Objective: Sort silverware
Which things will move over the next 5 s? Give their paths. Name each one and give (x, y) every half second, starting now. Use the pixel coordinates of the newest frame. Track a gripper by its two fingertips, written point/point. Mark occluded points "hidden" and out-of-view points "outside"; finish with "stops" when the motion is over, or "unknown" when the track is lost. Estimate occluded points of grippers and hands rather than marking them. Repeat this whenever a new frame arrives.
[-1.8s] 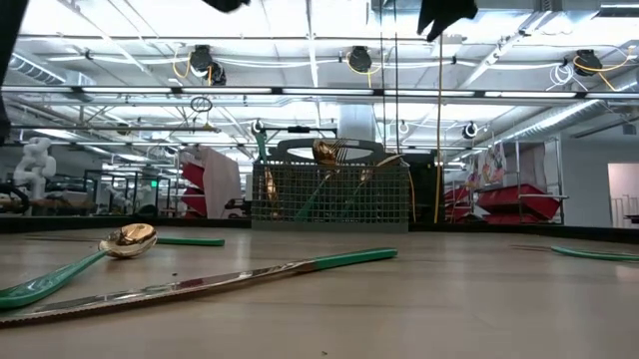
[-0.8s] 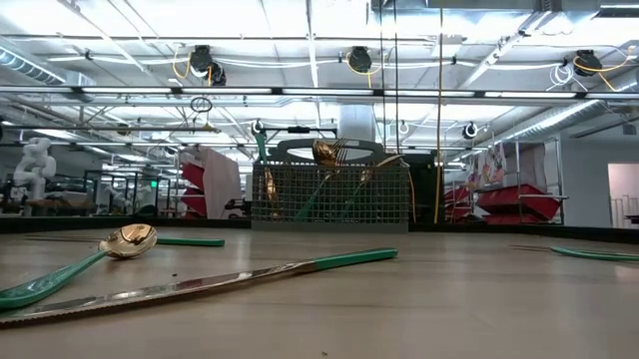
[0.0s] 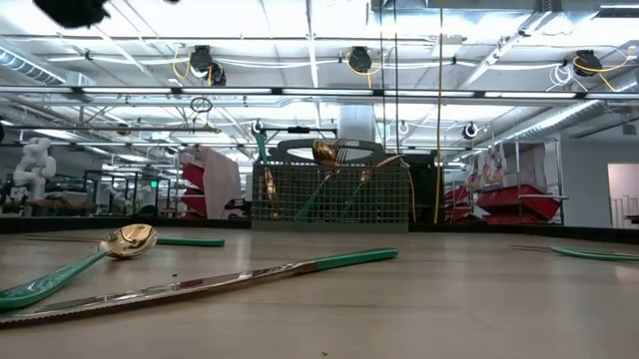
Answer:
green-handled gold knife: (597, 253) (597, 253) (597, 253) (597, 253) (597, 253) (597, 253) (597, 253) (597, 253) (597, 253) (597, 253) (619, 253)
robot's left gripper: outside outside (172, 20)/(163, 1) (184, 40)/(177, 21) (196, 29)/(187, 8) (211, 40)/(203, 19) (210, 32)/(200, 9) (199, 17)/outside (196, 15)/outside (196, 15)/outside (204, 34)/(193, 9)
robot's right gripper: outside outside outside outside outside/(504, 20) outside outside/(412, 9) (562, 100)/(563, 123) outside outside outside

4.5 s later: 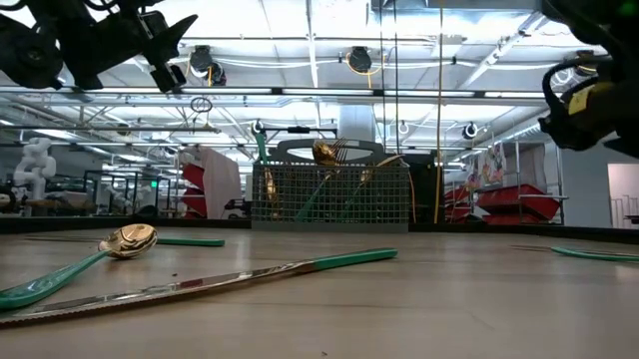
green-handled gold knife: (597, 253) (619, 253) (623, 253) (616, 248) (560, 220) (484, 170) (381, 84) (327, 65) (304, 103) (281, 142) (267, 168)
robot's left gripper: (196, 15)/outside (204, 34)/(193, 9) (207, 40)/(197, 15) (207, 40)/(197, 15) (209, 41)/(200, 17) (214, 45)/(206, 22) (215, 45)/(206, 22) (216, 48)/(209, 25) stops
robot's right gripper: outside outside outside outside (588, 231)/(588, 231) (482, 174)/(482, 174) (370, 76)/(370, 76) (319, 61)/(320, 61) (282, 113)/(282, 113) (268, 142)/(268, 142) (265, 133)/(277, 139)

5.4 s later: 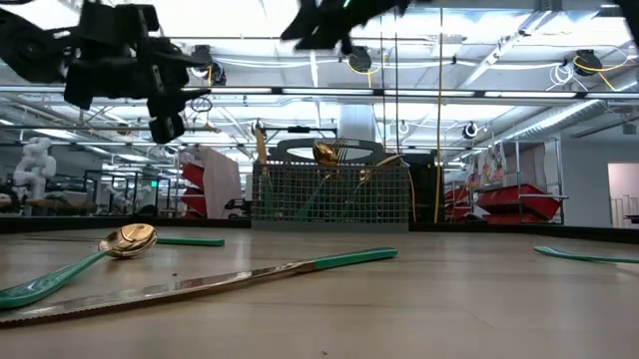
green-handled gold knife: (125, 240) (125, 240) (125, 240) (125, 240) (139, 240) (155, 240) (162, 239) (162, 239) (177, 239) (206, 239) (234, 239)
robot's left gripper: (209, 88)/(204, 62) (163, 153)/(157, 140) (134, 224)/(115, 222) (135, 262)/(117, 265) (162, 253)/(162, 253) (240, 173)/(240, 173) (188, 18)/(188, 17) outside outside outside outside
robot's right gripper: (281, 38)/(293, 47) outside outside outside outside (360, 36)/(365, 48) (288, 104)/(291, 114) (203, 166)/(207, 167) (208, 241)/(207, 233) (244, 276)/(244, 276) (285, 247)/(285, 247)

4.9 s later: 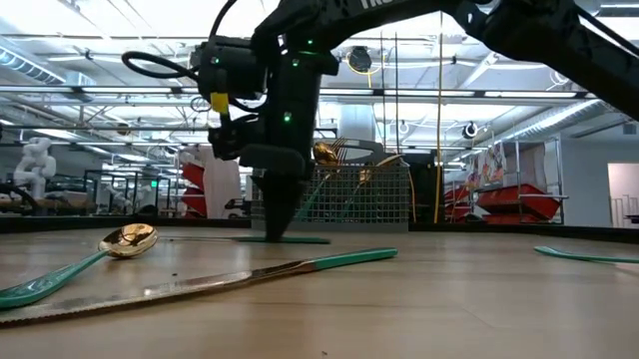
green-handled gold knife: (232, 239) (250, 240) (254, 240) (254, 240) (241, 219) (226, 192) (231, 165) (249, 139) (266, 131) (277, 155) (282, 173)
robot's right gripper: (287, 255)/(287, 255) (278, 195)/(278, 195) (263, 215)/(266, 214) (274, 261)/(274, 258) (274, 267)/(274, 267) (214, 192)/(214, 192) (219, 140)/(219, 140) (248, 115)/(248, 115) (269, 129)/(269, 129) (269, 133)/(276, 134) (261, 65)/(272, 69)

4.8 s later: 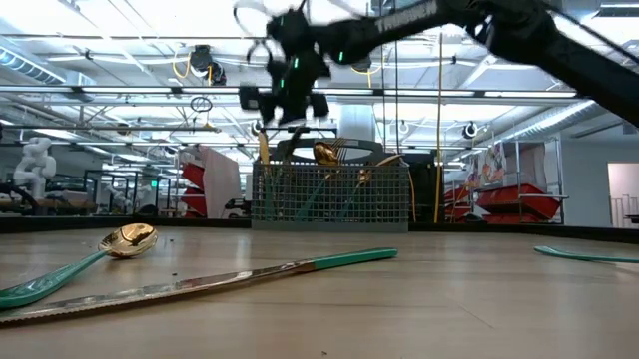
green-handled gold fork: (617, 260) (617, 260) (617, 260) (617, 260) (617, 260) (605, 260) (336, 66) hidden hidden (287, 40) (294, 54)
robot's right gripper: (264, 121)/(276, 122) (376, 36)/(383, 46) (602, 77)/(631, 80) (610, 160)/outside (634, 265)/outside outside (334, 75)/(334, 75) outside outside (295, 11)/(295, 11) (287, 43)/(287, 43)

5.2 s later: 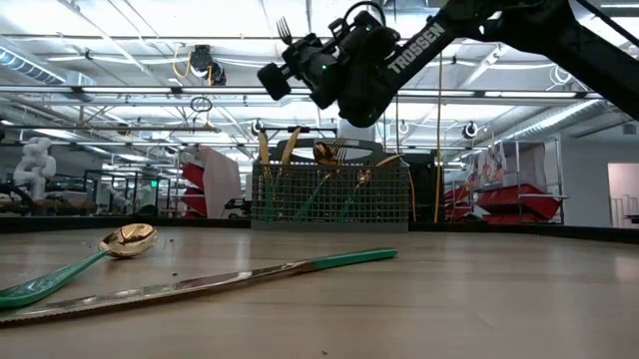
green-handled gold fork: (299, 64) (272, 118) (280, 125) (284, 135) (308, 177) (316, 184) stops
robot's left gripper: outside outside outside outside outside outside outside (175, 3)/(174, 2) outside outside (170, 3)/(170, 2)
robot's right gripper: (292, 46)/(292, 46) (268, 97)/(268, 97) (274, 100)/(274, 100) (282, 119)/(282, 119) (288, 122)/(281, 124) (272, 77)/(263, 85) outside outside/(408, 22) (382, 13)/(371, 49) (388, 57)/(344, 91) (356, 246)/(311, 236)

